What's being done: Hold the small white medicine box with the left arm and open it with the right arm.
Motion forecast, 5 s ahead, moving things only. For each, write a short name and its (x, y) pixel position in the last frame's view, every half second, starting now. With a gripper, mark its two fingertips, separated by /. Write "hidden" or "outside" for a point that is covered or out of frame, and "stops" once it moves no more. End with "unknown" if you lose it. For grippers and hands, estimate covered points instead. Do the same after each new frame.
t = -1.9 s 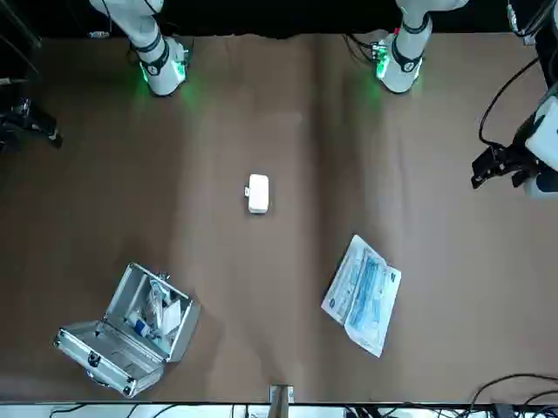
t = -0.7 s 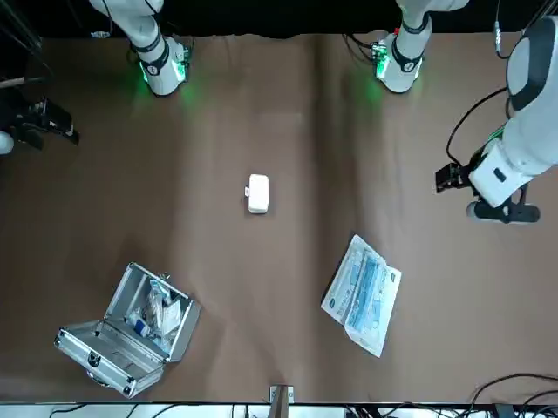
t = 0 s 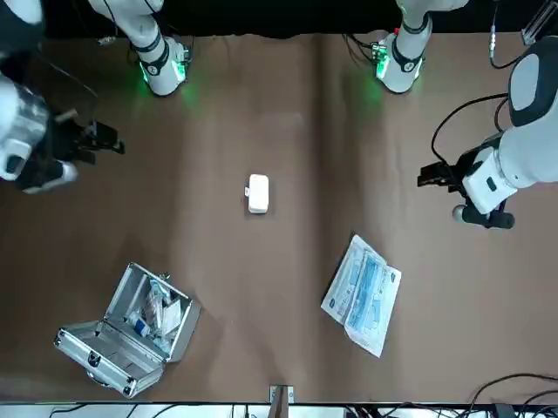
left gripper: (119, 143)/(124, 151) (141, 165)/(145, 170) (154, 171)/(158, 175) (166, 175)/(170, 179) (183, 179)/(186, 182) (204, 182)/(206, 184) (213, 182)/(215, 185) (221, 183)/(224, 185) (229, 183)/(232, 185) (231, 184)/(234, 187) (234, 187)/(236, 189)
right gripper: (421, 175)/(418, 184) (413, 180)/(431, 203) (390, 188)/(400, 217) (367, 196)/(366, 230) (347, 197)/(338, 233) (331, 192)/(315, 227) (315, 192)/(301, 225) (298, 193)/(287, 224) (282, 193)/(274, 223) (276, 192)/(268, 221) (271, 192)/(264, 220)

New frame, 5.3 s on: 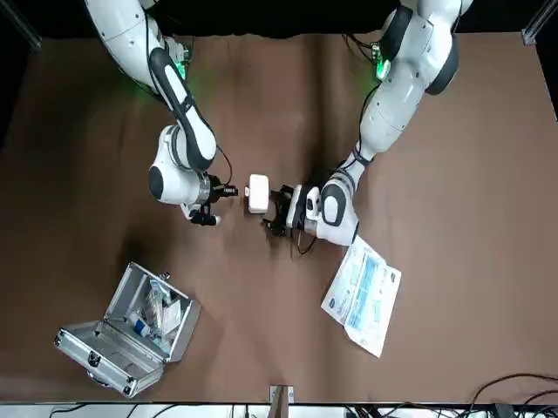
left gripper: (236, 190)/(238, 192) (241, 191)/(243, 194) (244, 191)/(245, 193) (246, 190)/(247, 192) (247, 190)/(247, 191) (247, 188)/(247, 190) (249, 186)/(249, 189) (251, 185)/(251, 188) (253, 184)/(253, 186) (257, 182)/(257, 185) (258, 182)/(258, 184)

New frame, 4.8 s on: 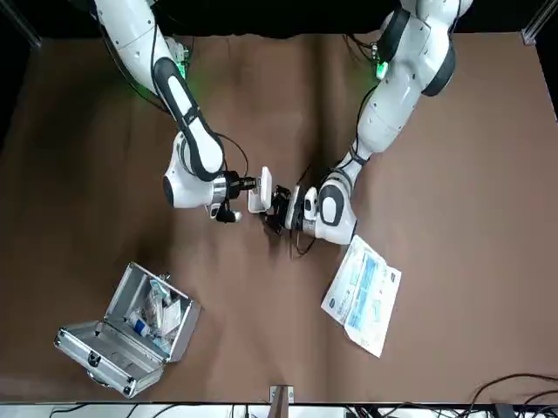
left gripper: (258, 182)/(258, 185) (259, 181)/(259, 184) (264, 180)/(264, 183) (270, 178)/(270, 181) (275, 176)/(275, 179) (278, 179)/(278, 182) (283, 180)/(283, 183) stops
right gripper: (264, 197)/(260, 213) (264, 197)/(260, 213) (267, 196)/(260, 217) (273, 201)/(265, 230) (281, 206)/(273, 236) (297, 208)/(289, 240) (326, 213)/(312, 249) (346, 222)/(338, 259) (380, 235)/(376, 273) (414, 243)/(414, 284) (421, 246)/(432, 287)

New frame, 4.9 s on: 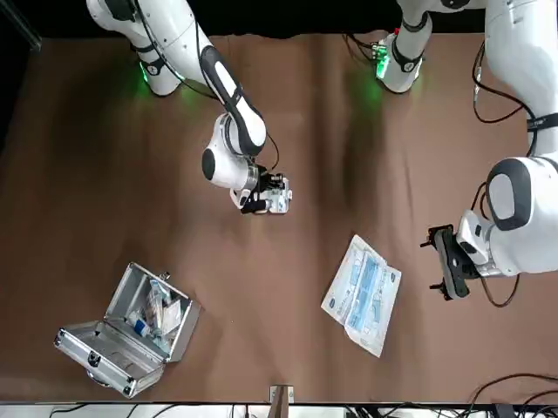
left gripper: (284, 183)/(284, 185) (280, 185)/(280, 187) (243, 186)/(243, 190) (203, 188)/(204, 192) (181, 189)/(182, 194) (172, 181)/(173, 188) (151, 169)/(153, 176) (126, 156)/(129, 165) (105, 146)/(109, 155) (91, 140)/(96, 148) (85, 144)/(90, 153)
right gripper: (420, 246)/(430, 287) (425, 248)/(445, 283) (430, 249)/(440, 271) (434, 249)/(434, 259) (439, 244)/(438, 253) (465, 205)/(464, 214) (470, 192)/(470, 201) (477, 188)/(478, 197) (483, 185)/(484, 194) (485, 184)/(485, 193) (481, 182)/(481, 192)

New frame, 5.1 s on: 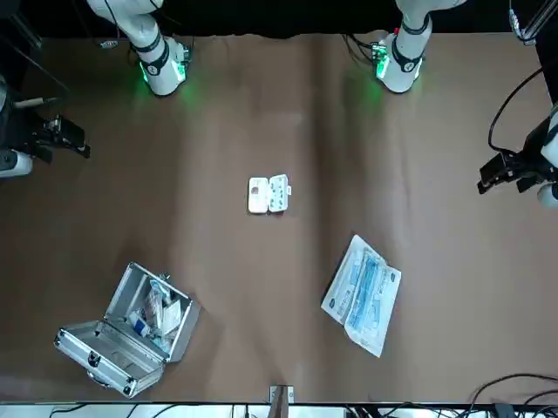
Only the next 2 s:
left gripper: (84, 146)/(89, 155) (63, 153)/(69, 163) (61, 160)/(66, 170) stops

